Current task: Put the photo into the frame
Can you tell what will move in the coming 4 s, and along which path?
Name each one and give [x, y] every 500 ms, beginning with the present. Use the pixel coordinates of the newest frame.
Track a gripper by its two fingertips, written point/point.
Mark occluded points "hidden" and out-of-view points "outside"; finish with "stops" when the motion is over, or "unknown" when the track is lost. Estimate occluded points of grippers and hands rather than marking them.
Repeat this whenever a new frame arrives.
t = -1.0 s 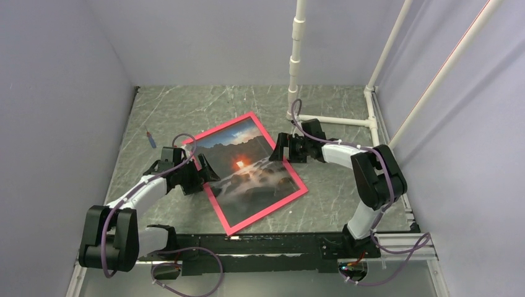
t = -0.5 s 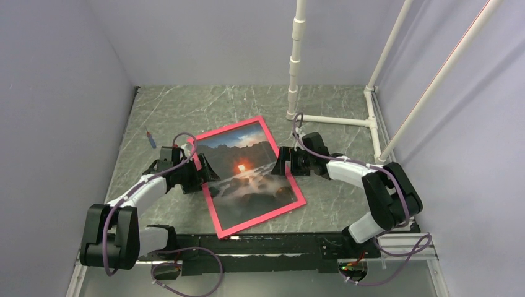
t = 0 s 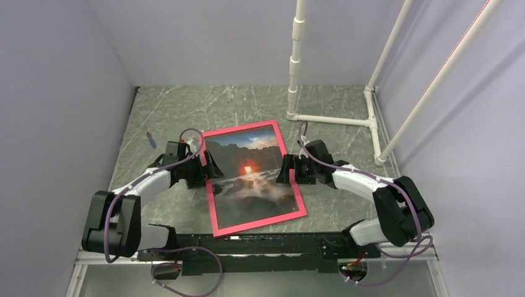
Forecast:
robot's left gripper: [208, 184]/[224, 176] [214, 175]/[232, 168] [213, 176]/[232, 170] [196, 154]/[214, 148] [178, 148]/[200, 147] [164, 157]/[188, 155] [160, 162]/[184, 159] [157, 152]/[181, 150] [155, 148]/[179, 145]
robot's right gripper: [276, 181]/[294, 182] [280, 186]/[299, 187] [281, 189]/[300, 190] [283, 177]/[301, 177] [289, 167]/[308, 165] [313, 152]/[335, 153] [338, 159]/[360, 165] [349, 145]/[370, 152] [339, 146]/[360, 151]

